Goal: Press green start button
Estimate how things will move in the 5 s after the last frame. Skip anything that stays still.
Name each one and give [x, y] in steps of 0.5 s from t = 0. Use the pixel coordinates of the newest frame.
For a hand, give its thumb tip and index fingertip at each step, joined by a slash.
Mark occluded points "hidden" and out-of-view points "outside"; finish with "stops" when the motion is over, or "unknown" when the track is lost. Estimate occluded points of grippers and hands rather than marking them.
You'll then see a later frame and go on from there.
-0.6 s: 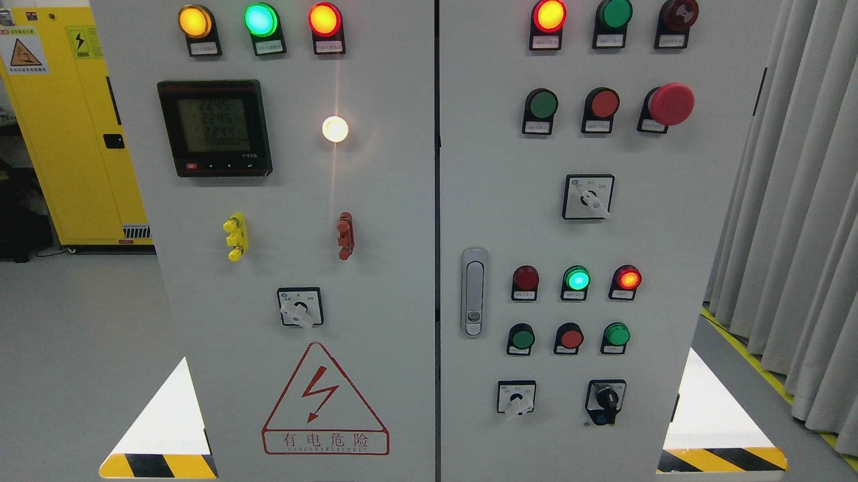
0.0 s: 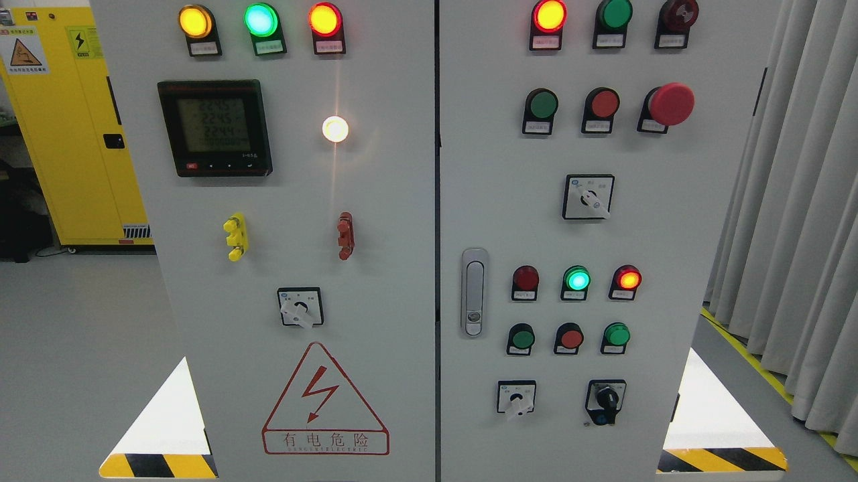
grey five-fingered robot hand: outside outside outside outside outside outside outside outside [528, 447]/[525, 360] [528, 431]/[527, 348] [528, 424]/[530, 343]

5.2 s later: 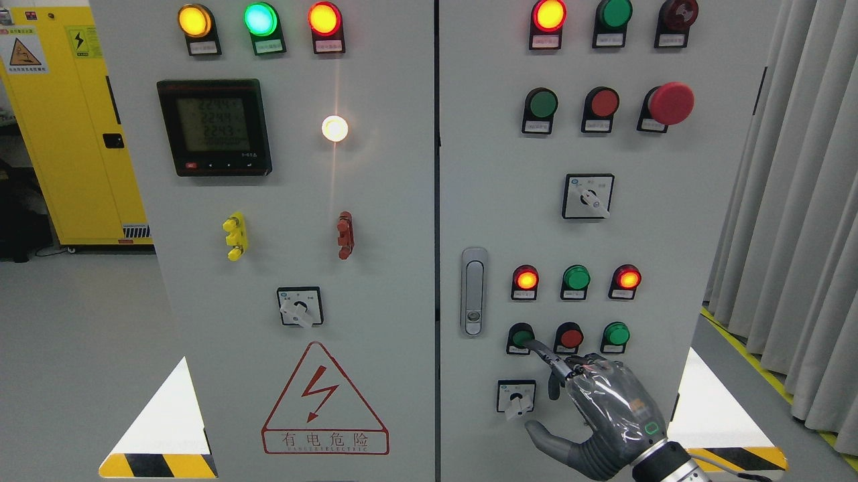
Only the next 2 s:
grey five-fingered robot hand: [528, 423]/[530, 343] [528, 420]/[528, 340] [532, 429]/[537, 346] [531, 456]/[538, 366] [537, 475]/[542, 381]

